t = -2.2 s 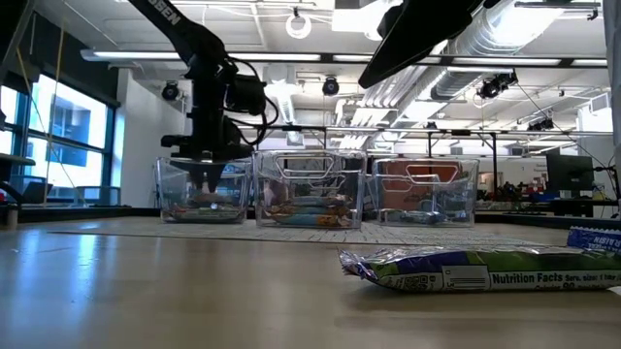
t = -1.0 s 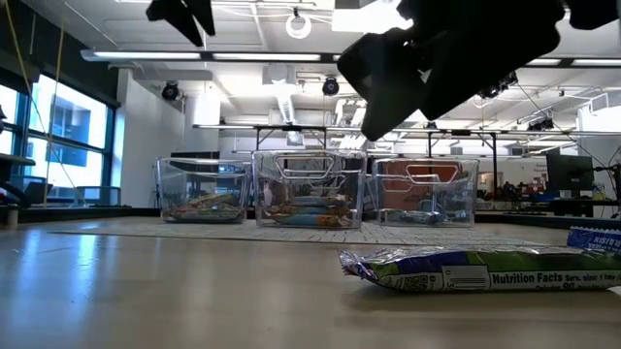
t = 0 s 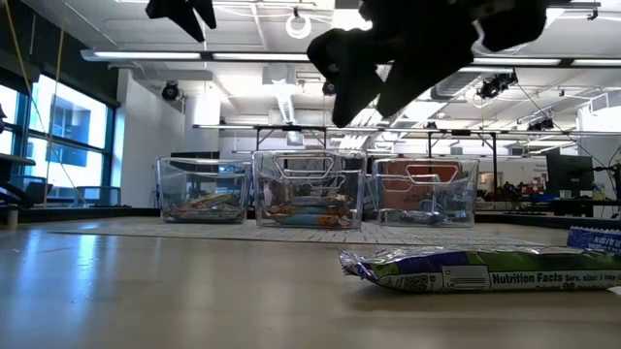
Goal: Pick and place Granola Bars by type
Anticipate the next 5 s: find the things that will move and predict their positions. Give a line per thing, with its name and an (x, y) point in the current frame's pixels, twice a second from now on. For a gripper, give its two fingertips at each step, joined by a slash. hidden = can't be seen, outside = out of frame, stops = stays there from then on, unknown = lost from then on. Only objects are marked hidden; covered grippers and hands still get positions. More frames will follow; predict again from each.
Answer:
blue and orange granola bar: hidden hidden hidden hidden hidden hidden hidden (95, 236) (101, 238) stops
robot's left gripper: (203, 43)/(214, 31) (207, 29)/outside outside outside outside outside (23, 269)/(42, 264) (142, 221)/(141, 221) (145, 218)/(139, 216) (165, 204)/(158, 201) (147, 231)/(135, 230)
robot's right gripper: (381, 112)/(342, 119) (372, 70)/(344, 75) (358, 33)/(340, 42) (356, 29)/(340, 41) (351, 26)/(334, 35) (349, 23)/(332, 33) stops

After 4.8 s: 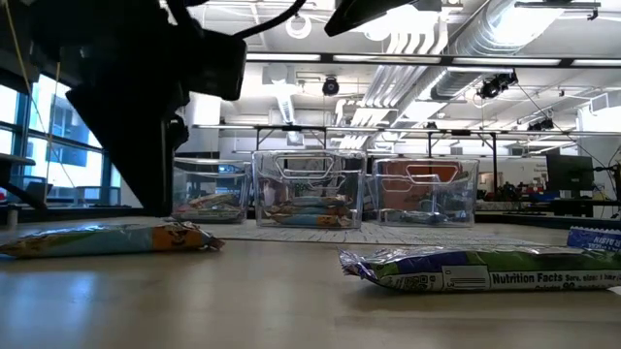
blue and orange granola bar: (109, 239) (95, 238) (139, 238) (173, 238) (201, 238) (203, 238) (213, 238) (213, 238) (234, 224) (296, 170) (315, 160)
robot's left gripper: (163, 214)/(154, 209) (144, 247)/(124, 251) (185, 239)/(175, 243) (238, 204)/(238, 204) (234, 209)/(233, 203) (216, 219)/(206, 214) (199, 262)/(186, 271) (207, 260)/(200, 269) (226, 243)/(225, 247) (297, 149)/(302, 152) (318, 161)/(324, 160)
robot's right gripper: (346, 21)/(329, 30) (346, 21)/(329, 30) (343, 18)/(327, 28) (375, 16)/(359, 30) outside/(395, 9) (429, 22)/(405, 40) (414, 62)/(392, 75) (401, 125)/(382, 133) (373, 92)/(359, 102) (389, 30)/(375, 49) (402, 90)/(382, 102)

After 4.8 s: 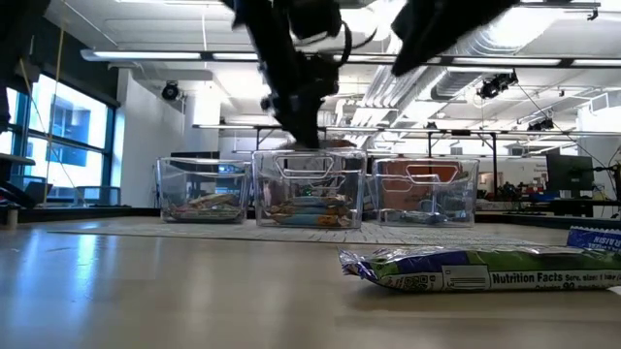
blue and orange granola bar: (315, 146) (314, 181) (316, 201) stops
green and purple granola bar: (497, 269) (497, 269) (497, 269) (497, 269) (497, 269) (497, 269) (500, 267) (486, 259) (431, 245) (388, 237) (384, 237)
robot's left gripper: (308, 146)/(314, 147) (311, 179)/(319, 179) (315, 195)/(324, 194) (325, 144)/(336, 139) (301, 75)/(302, 54) (376, 120)/(372, 87) (439, 242)/(445, 236) (408, 272)/(413, 287) (354, 255)/(354, 262) (343, 205)/(348, 207) (327, 105)/(336, 97)
robot's right gripper: (414, 54)/(394, 69) (388, 131)/(371, 137) (398, 168)/(370, 172) (415, 144)/(372, 143) (384, 96)/(361, 99) outside/(395, 15) outside/(400, 12) outside/(399, 12) (418, 0)/(403, 23) (410, 166)/(399, 169) (406, 234)/(397, 230)

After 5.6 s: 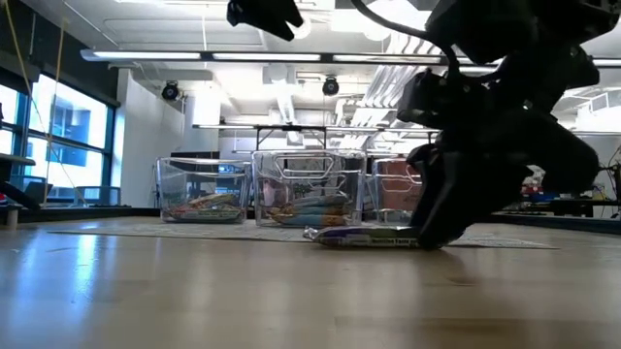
green and purple granola bar: (380, 237) (404, 132) (416, 172) (422, 219) stops
robot's left gripper: (292, 39)/(300, 27) (290, 2)/outside outside outside outside (123, 2)/outside (139, 47)/(113, 27) (144, 72)/(118, 53) (152, 83)/(130, 65) (154, 114)/(133, 101) (153, 117)/(133, 104)
robot's right gripper: (418, 248)/(408, 243) (416, 121)/(413, 121) (431, 148)/(432, 147) (423, 162)/(426, 158) (455, 22)/(453, 29) (509, 2)/(501, 11) (485, 43)/(478, 50) (480, 52)/(475, 59) stops

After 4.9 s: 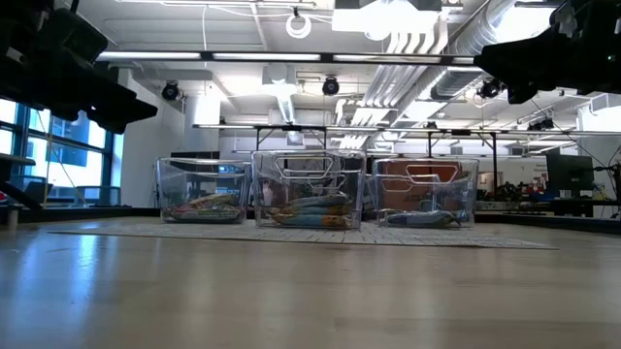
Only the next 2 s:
robot's left gripper: (153, 117)/(133, 104) (154, 105)/(133, 90) (153, 87)/(132, 70) (147, 85)/(123, 67) (147, 85)/(123, 67)

